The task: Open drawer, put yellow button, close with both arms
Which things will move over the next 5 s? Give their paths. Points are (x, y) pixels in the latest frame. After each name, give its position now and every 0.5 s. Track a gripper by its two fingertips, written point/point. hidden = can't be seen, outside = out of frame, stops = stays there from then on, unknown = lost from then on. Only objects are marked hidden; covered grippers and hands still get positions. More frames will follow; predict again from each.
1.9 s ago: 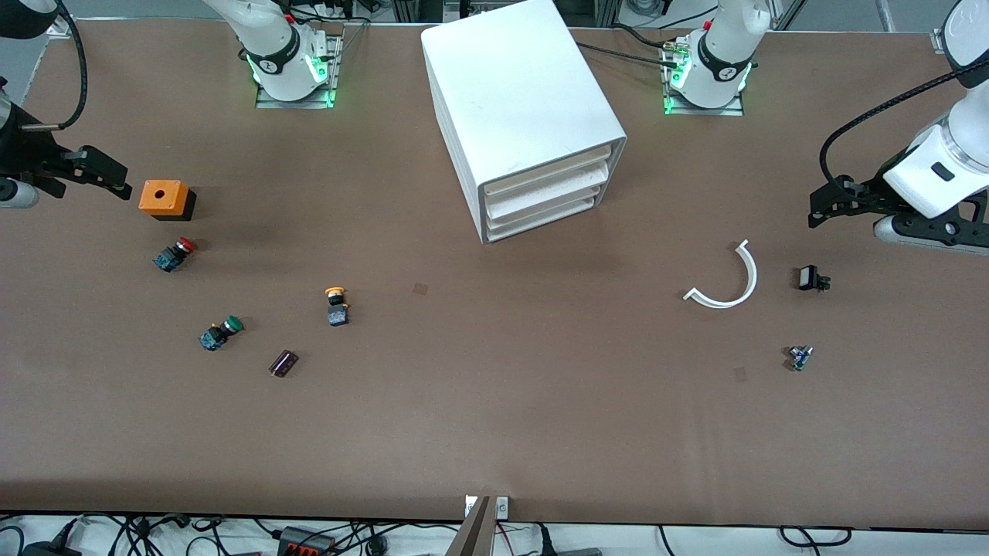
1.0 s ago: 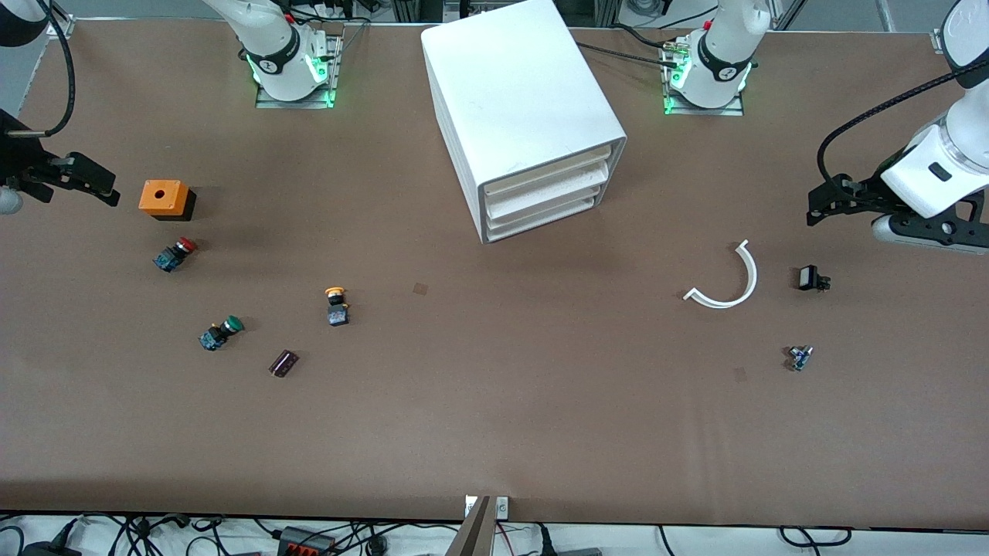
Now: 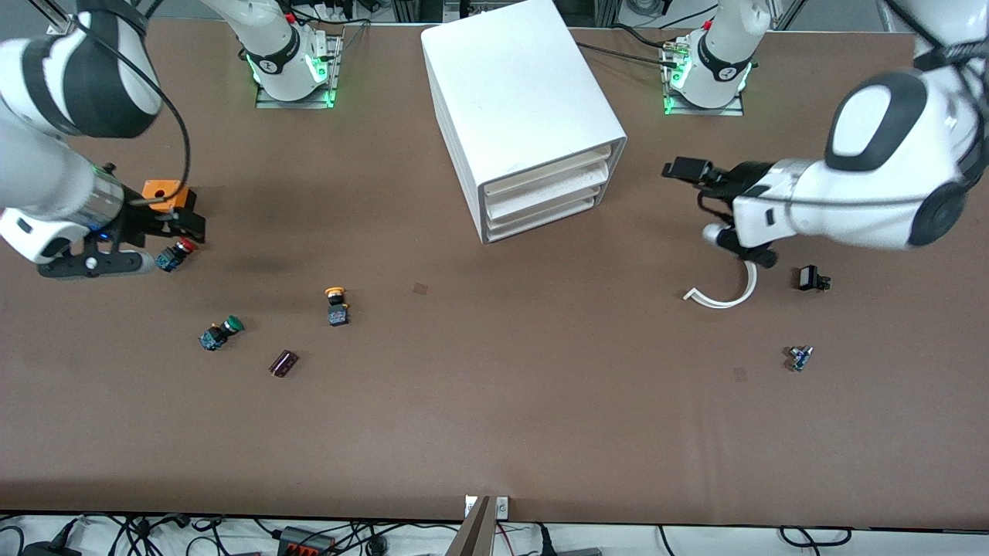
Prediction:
yellow push button: (337, 306) (337, 306) (337, 306) (337, 306) (337, 306) (337, 306) (337, 306) (334, 319) (344, 320) (396, 292) (463, 256)
white drawer: (532, 127) (532, 127) (532, 127) (532, 127) (533, 130) (534, 134) (550, 173) (558, 193) stops
robot's left gripper: (666, 170)/(702, 189) (618, 192)/(632, 219) (589, 174)/(590, 197) (570, 159)/(570, 176) (557, 162)/(557, 169) (558, 172)/(558, 176) (575, 215)/(575, 218) (587, 238)/(587, 251) (615, 239)/(626, 261) (676, 245)/(713, 263) (798, 267)/(861, 285)
robot's right gripper: (143, 241)/(198, 237) (209, 269)/(260, 260) (252, 293)/(297, 286) (282, 312)/(324, 302) (304, 316)/(344, 306) (318, 315)/(348, 306) (327, 313)/(345, 308) (322, 338)/(341, 333) (336, 349)/(358, 341) (397, 308)/(420, 296) (484, 251)/(507, 240)

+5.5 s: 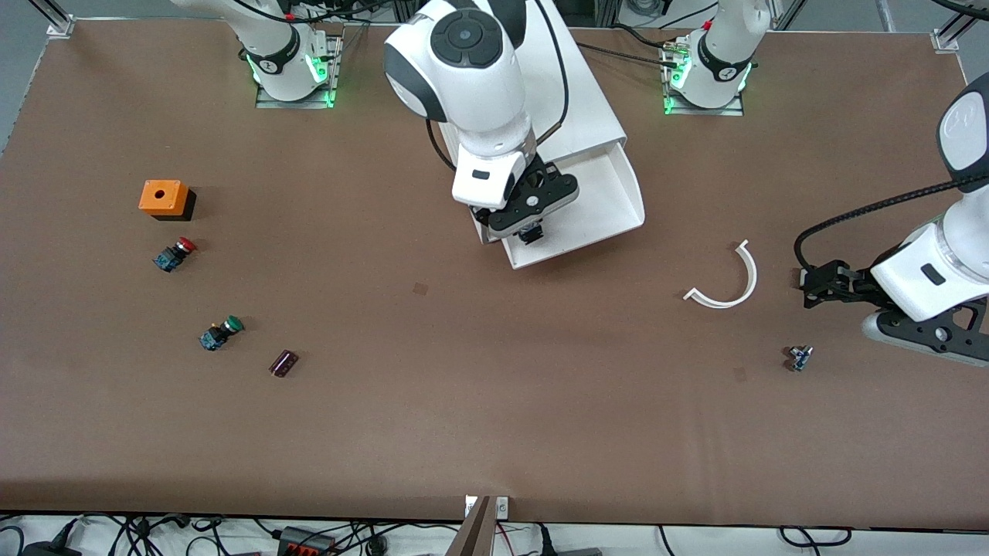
yellow push button: (527, 222) (544, 219) (560, 216) (562, 217) (564, 218) (564, 218) (564, 218) (564, 218) (564, 218) (563, 217) (559, 211)
robot's left gripper: (808, 303)/(873, 319) (815, 306)/(880, 314) (815, 306)/(880, 314) (825, 307)/(891, 314) (825, 307)/(890, 314) (826, 307)/(891, 314) (818, 306)/(882, 313) (785, 304)/(844, 307) (684, 293)/(736, 295) (602, 284)/(650, 276) (570, 261)/(616, 254)
robot's right gripper: (515, 231)/(537, 219) (536, 224)/(558, 214) (546, 221)/(567, 212) (551, 225)/(579, 214) (536, 230)/(586, 215) (396, 293)/(452, 293) (273, 323)/(325, 330) (197, 319)/(250, 324) (149, 302)/(206, 309) (45, 279)/(109, 283) (14, 237)/(79, 241)

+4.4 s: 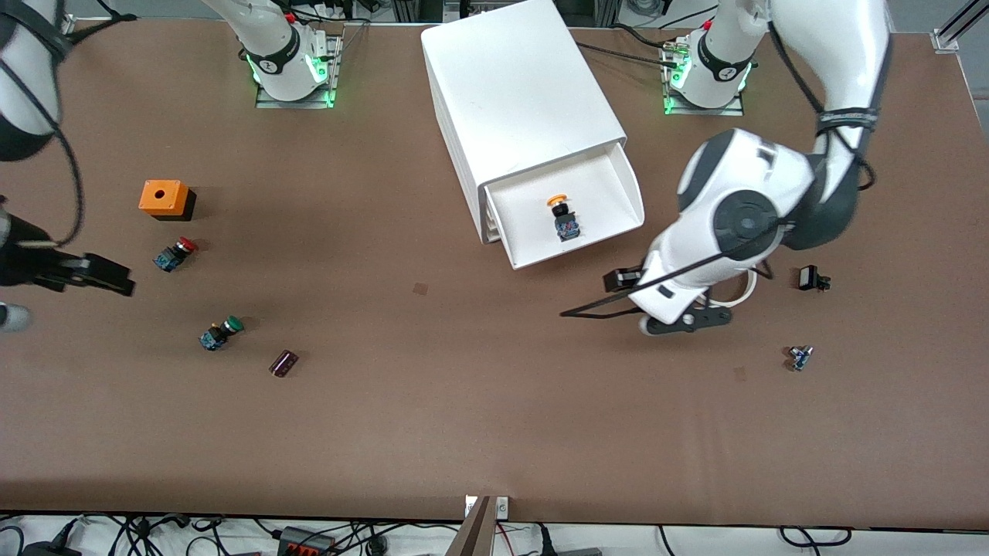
yellow push button: (564, 218) (559, 212) (553, 199) (545, 175) (539, 161) (535, 153) stops
white drawer: (559, 195) (556, 188) (550, 174) (542, 150) (536, 136) (532, 129) stops
robot's left gripper: (612, 286)/(661, 279) (573, 265)/(619, 258) (549, 239)/(593, 232) (536, 215)/(579, 207) (529, 201)/(571, 193) (524, 193)/(567, 185) (539, 209)/(582, 201) (601, 250)/(651, 246) (719, 251)/(780, 252) (795, 230)/(861, 237) (832, 227)/(894, 235)
robot's right gripper: (63, 284)/(125, 288) (9, 239)/(74, 244) (39, 214)/(101, 218) (51, 202)/(111, 205) stops

